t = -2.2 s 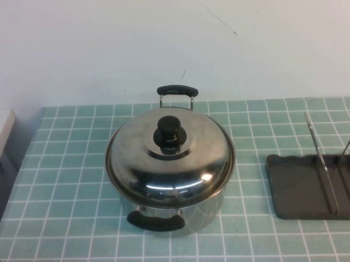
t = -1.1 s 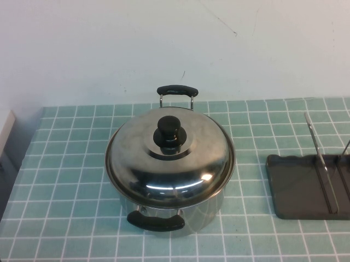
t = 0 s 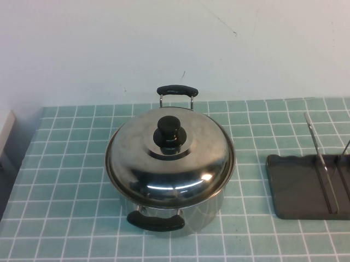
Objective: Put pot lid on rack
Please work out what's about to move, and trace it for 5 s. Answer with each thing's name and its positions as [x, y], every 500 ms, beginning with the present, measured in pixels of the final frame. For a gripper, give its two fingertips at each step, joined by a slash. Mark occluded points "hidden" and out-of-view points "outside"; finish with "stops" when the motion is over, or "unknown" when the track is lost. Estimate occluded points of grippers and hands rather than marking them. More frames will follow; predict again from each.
steel pot lid with black knob: [170, 155] [170, 155] [170, 155] [174, 150] [177, 145] [199, 124] [222, 136] [239, 134] [254, 128] [294, 140] [305, 88]
left gripper: outside outside [171, 143]/[143, 117] [180, 132]/[157, 111] [190, 121]/[170, 105] [201, 88]/[184, 72] [221, 96]/[205, 79] [226, 106]/[210, 89] [227, 114]/[211, 97] [264, 148]/[250, 130] [217, 100]/[186, 83]
right gripper: outside outside outside outside outside outside [336, 159]/[346, 144] [324, 139]/[335, 131] [308, 113]/[320, 116] [306, 118]/[323, 121] [310, 86]/[325, 87]

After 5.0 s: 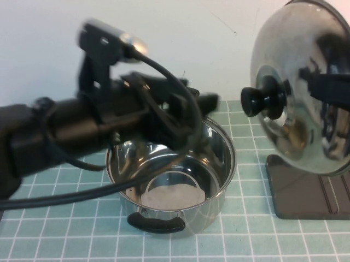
steel pot lid with black knob: [305, 88] [339, 103] [333, 125] [339, 140] [343, 146] stops
left gripper: [217, 100]/[186, 83] [81, 26]/[71, 18] [85, 48]/[75, 41] [47, 39]/[37, 32] outside outside outside outside outside outside outside
right gripper: [310, 86]/[325, 87] [330, 105]/[342, 106] [318, 120]/[331, 119] [335, 112]/[342, 112] outside outside outside outside outside outside outside

